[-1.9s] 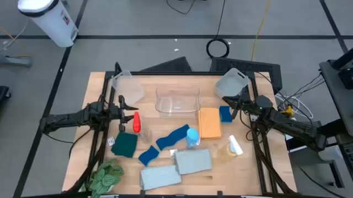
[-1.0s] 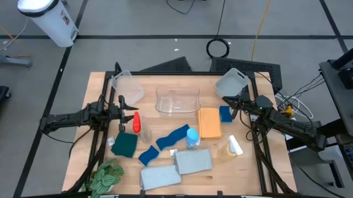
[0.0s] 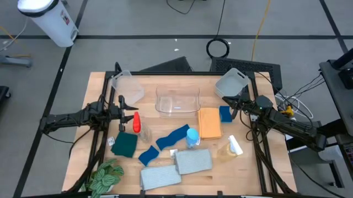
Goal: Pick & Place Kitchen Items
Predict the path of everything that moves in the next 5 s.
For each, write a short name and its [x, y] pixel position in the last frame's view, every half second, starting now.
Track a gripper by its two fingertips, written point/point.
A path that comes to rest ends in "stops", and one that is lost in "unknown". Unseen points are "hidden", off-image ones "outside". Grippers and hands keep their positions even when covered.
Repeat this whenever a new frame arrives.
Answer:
robot's left gripper: [139, 110]/[139, 115] [139, 110]/[139, 115] [139, 110]/[139, 115] [139, 110]/[139, 115] [139, 110]/[139, 115] [139, 110]/[139, 115] [139, 110]/[139, 115] [139, 112]/[139, 117] [136, 122]/[133, 127] [138, 123]/[135, 128] [139, 127]/[133, 135]

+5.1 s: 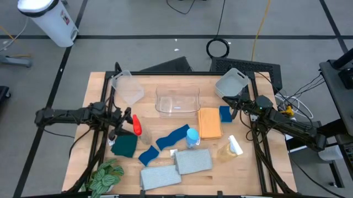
clear spray bottle with red nozzle: [142, 130] [142, 130] [142, 130] [143, 125] [143, 116] [142, 112] stops
robot's left gripper: [139, 126]/[134, 135] [143, 126]/[138, 135] [147, 128]/[142, 138] [149, 121]/[146, 131] [148, 108]/[149, 117] [146, 103]/[149, 111] [146, 104]/[149, 112] stops

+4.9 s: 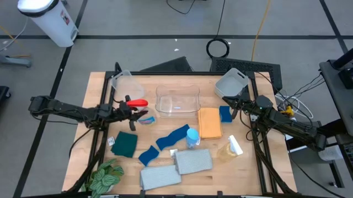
clear spray bottle with red nozzle: [143, 112] [143, 109] [143, 106] [148, 98] [152, 92] [155, 89] [158, 85] [158, 85] [158, 85] [159, 86] [163, 87]
robot's left gripper: [148, 107]/[148, 111] [148, 104]/[149, 108] [149, 100]/[150, 104] [153, 92]/[155, 96] [156, 83]/[158, 87] [160, 81]/[162, 84] [161, 79]/[163, 83] [162, 79]/[163, 82] [162, 78]/[164, 82] [163, 79]/[164, 83] [166, 80]/[168, 84]

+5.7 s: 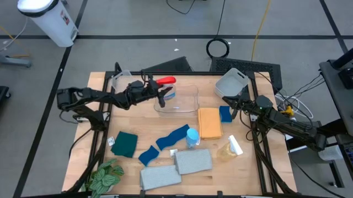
clear spray bottle with red nozzle: [168, 89] [168, 89] [170, 91] [169, 91] [169, 91] [169, 91] [169, 91] [168, 92] [167, 93] [165, 94] [164, 95]
robot's left gripper: [171, 84]/[173, 87] [171, 83]/[172, 86] [173, 85]/[175, 88] [172, 84]/[175, 90] [172, 83]/[176, 92] [167, 80]/[172, 89] [163, 81]/[167, 91] [162, 87]/[166, 97] [157, 87]/[161, 97] [156, 90]/[160, 100] [151, 93]/[155, 103]

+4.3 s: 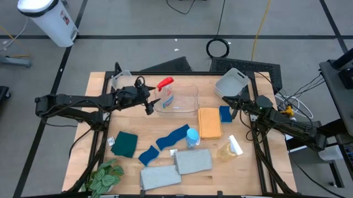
robot's left gripper: [156, 88]/[161, 98] [154, 92]/[158, 102] [150, 97]/[152, 108] [150, 101]/[151, 112] [150, 101]/[151, 112] [150, 101]/[151, 112] [150, 101]/[151, 112] [151, 101]/[154, 111] [154, 102]/[157, 112] stops
robot's right gripper: [222, 99]/[223, 99] [222, 99]/[223, 99] [222, 99]/[223, 99] [226, 93]/[226, 92] [223, 97]/[223, 97] [244, 117]/[244, 116] [249, 118]/[249, 117] [250, 133]/[243, 125] [242, 145]/[231, 133] [237, 144]/[229, 133] [242, 146]/[232, 135]

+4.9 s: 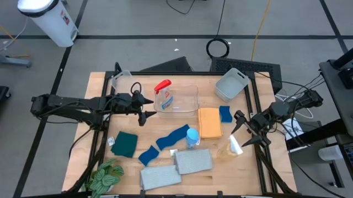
yellowish spray bottle with white nozzle: [229, 150] [229, 150] [229, 150] [229, 150] [228, 151] [228, 150] [227, 147] [227, 146] [227, 147] [226, 143] [221, 132]
robot's right gripper: [242, 145]/[233, 134] [242, 140]/[234, 129] [239, 143]/[232, 133] [239, 144]/[232, 136] [242, 149]/[234, 142] [239, 150]/[231, 142] [234, 146]/[227, 137] [231, 144]/[225, 137] [233, 146]/[230, 142] [236, 143]/[233, 138] [230, 128]/[228, 123]

